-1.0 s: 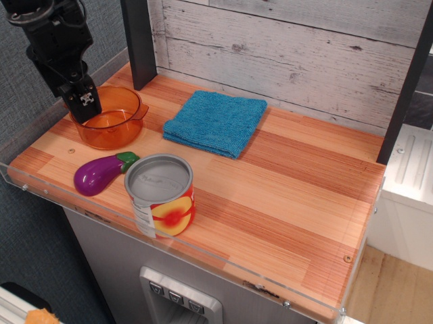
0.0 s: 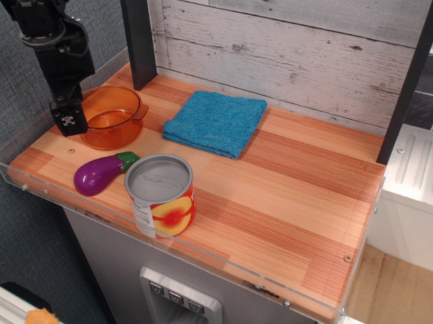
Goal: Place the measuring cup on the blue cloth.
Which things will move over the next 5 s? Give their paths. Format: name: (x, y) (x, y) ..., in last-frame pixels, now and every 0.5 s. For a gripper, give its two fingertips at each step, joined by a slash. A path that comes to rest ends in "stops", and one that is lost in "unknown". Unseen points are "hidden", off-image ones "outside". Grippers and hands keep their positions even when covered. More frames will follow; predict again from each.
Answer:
orange transparent measuring cup: (109, 117) (107, 116) (103, 114) (94, 102) (101, 88) (150, 89) (197, 101) (207, 108) stops
black robot gripper: (76, 134)/(84, 107) (78, 139)/(89, 120) (77, 138)/(85, 128) (85, 128)/(90, 121) (95, 115)/(100, 108) (141, 116)/(147, 109) (187, 126)/(191, 119) (197, 134)/(202, 125) (192, 133)/(202, 116) (176, 110)/(186, 86) (179, 106)/(173, 80)

